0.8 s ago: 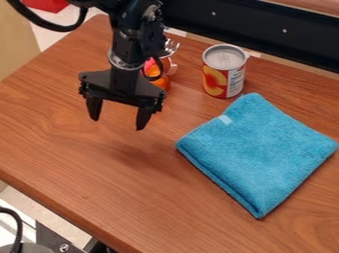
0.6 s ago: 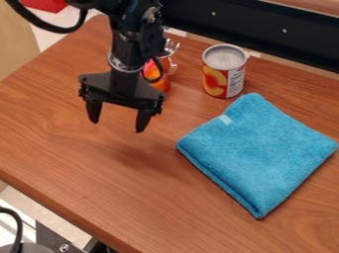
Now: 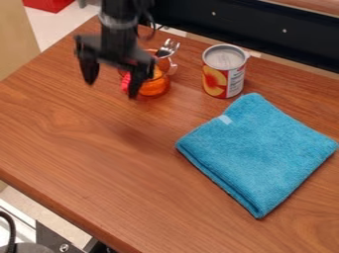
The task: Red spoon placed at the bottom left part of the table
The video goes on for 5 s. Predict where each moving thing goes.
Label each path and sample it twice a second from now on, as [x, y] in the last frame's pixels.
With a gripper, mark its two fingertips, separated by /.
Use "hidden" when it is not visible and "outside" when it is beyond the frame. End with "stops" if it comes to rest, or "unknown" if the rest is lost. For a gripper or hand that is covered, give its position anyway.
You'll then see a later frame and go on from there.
red-handled fork: [150, 65] [150, 65] [150, 65] [150, 65] [150, 65] [149, 64] [146, 56] [126, 39] [85, 41] [70, 92] [62, 132]
black robot gripper: [90, 84]/[132, 98] [108, 60]/[145, 74] [118, 56]/[154, 69] [123, 64]/[157, 77] [130, 69]/[153, 78] [133, 70]/[151, 77] [133, 63]/[149, 69] [113, 46]/[132, 51] [72, 51]/[95, 53] [57, 103]/[80, 105] [49, 141]/[73, 142]

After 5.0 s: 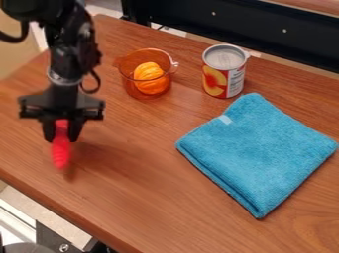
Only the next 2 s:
red-handled fork: [62, 132] [63, 143] [64, 145] stops
black robot gripper: [49, 141]/[73, 142] [51, 152]/[73, 153] [43, 148]/[82, 147] [47, 126]/[93, 128] [77, 97]/[122, 106]

